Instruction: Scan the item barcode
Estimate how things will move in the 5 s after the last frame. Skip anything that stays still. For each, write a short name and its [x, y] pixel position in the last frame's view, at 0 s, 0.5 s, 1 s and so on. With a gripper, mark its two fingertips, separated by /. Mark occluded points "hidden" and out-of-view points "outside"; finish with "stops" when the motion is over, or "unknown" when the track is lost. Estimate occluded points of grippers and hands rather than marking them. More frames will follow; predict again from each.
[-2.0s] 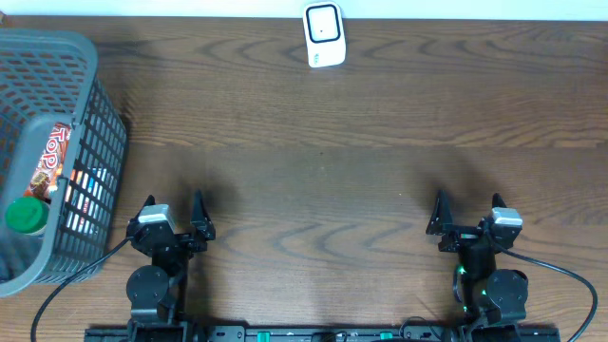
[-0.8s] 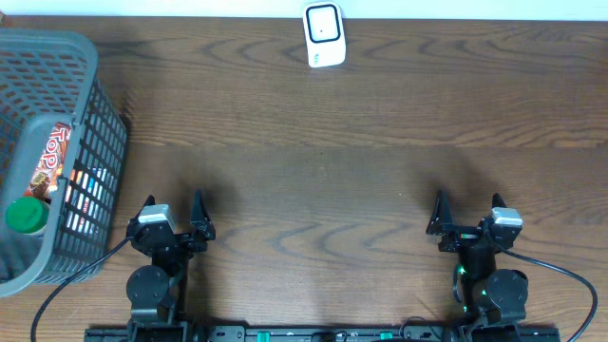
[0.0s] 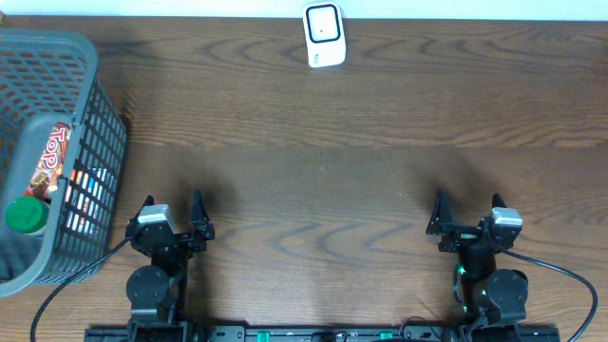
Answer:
left gripper: [150, 196]/[198, 190] [196, 196]/[238, 204] [181, 168]/[232, 176] [141, 131]/[195, 139] outside outside outside [2, 217]/[14, 190] [4, 217]/[14, 188] [4, 217]/[14, 188] outside

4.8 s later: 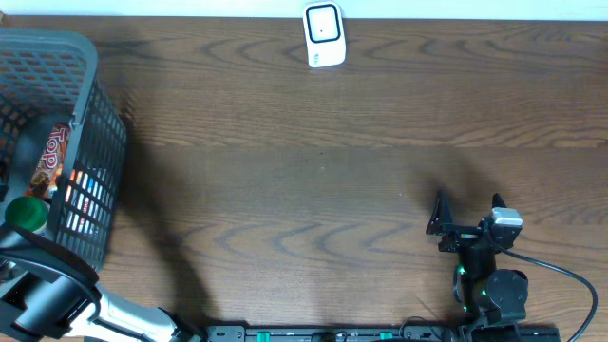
green-lidded white jar: [29, 216] hidden hidden hidden [30, 204] hidden [159, 52] [247, 109] [312, 162] [315, 179] [307, 187]
left gripper: outside outside outside [17, 219]/[46, 192] [14, 215]/[42, 189] outside [133, 52]/[160, 40] [227, 109]/[256, 98] [295, 155]/[326, 161] [301, 168]/[331, 184] [298, 171]/[328, 194]

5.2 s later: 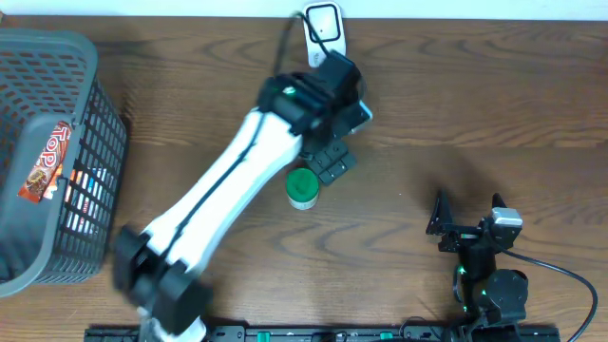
left gripper: [300, 157]/[331, 181] [244, 132]/[260, 164] [187, 107]/[191, 147] [123, 91]/[148, 133] [109, 102]/[137, 142] [84, 107]/[113, 137] [41, 113]/[67, 137] [10, 134]/[27, 147] [3, 130]/[13, 140] [43, 154]/[57, 163] [53, 181]/[63, 158]

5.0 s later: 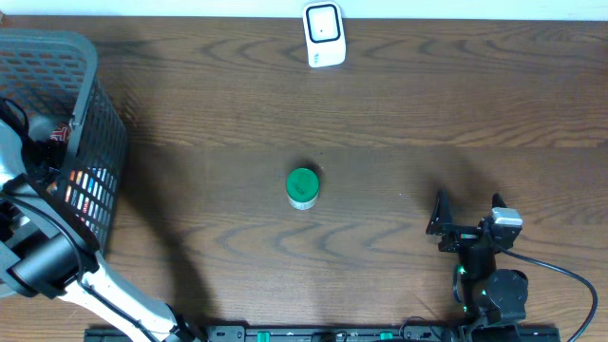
small orange and white packet: [67, 185] [69, 188] hidden hidden [78, 99] [177, 95] [231, 108] [240, 133] [249, 157] [251, 162] [251, 162]
left gripper: [52, 181]/[63, 157] [56, 190]/[69, 168] [44, 173]/[57, 156] [16, 130]/[37, 131] [60, 113]/[92, 109] [168, 92]/[193, 106] [225, 83]/[243, 109] [235, 83]/[250, 111] [245, 82]/[258, 114] [58, 88]/[86, 116] [4, 114]/[21, 123]

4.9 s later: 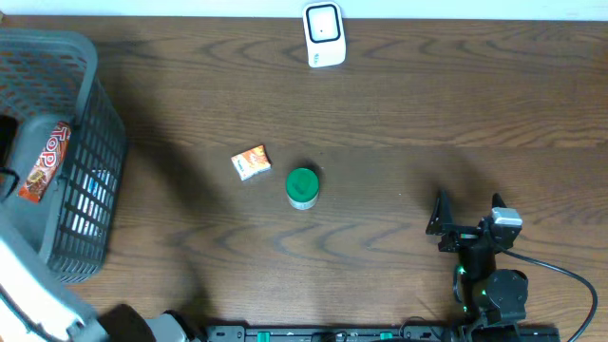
red candy bar: [45, 161] [45, 161] [50, 162] [65, 155] [118, 111] [172, 68] [214, 94] [253, 139] [276, 165] stops
left gripper: [0, 116]/[15, 123] [19, 106]/[44, 123] [41, 132]/[65, 146] [56, 140]/[76, 146] [111, 107]/[128, 122] [165, 75]/[180, 98] [207, 92]/[225, 109] [246, 122]/[268, 129] [203, 133]/[228, 136] [38, 117]/[62, 122] [26, 124]/[48, 138]

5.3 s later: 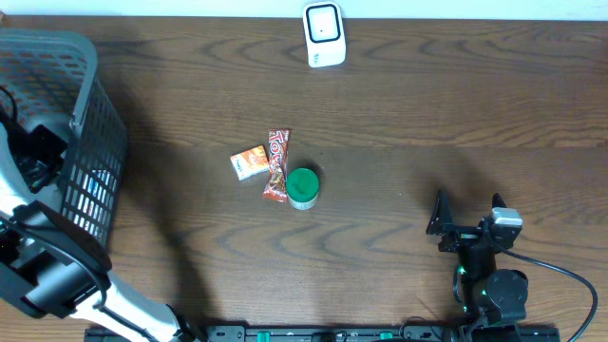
left gripper: [42, 131]/[63, 152] [55, 147]/[76, 179] [68, 171]/[93, 188] [68, 171]/[93, 188] [68, 171]/[93, 188] [68, 171]/[93, 188] [73, 172]/[98, 189] [77, 172]/[103, 189] [81, 173]/[106, 190] stops

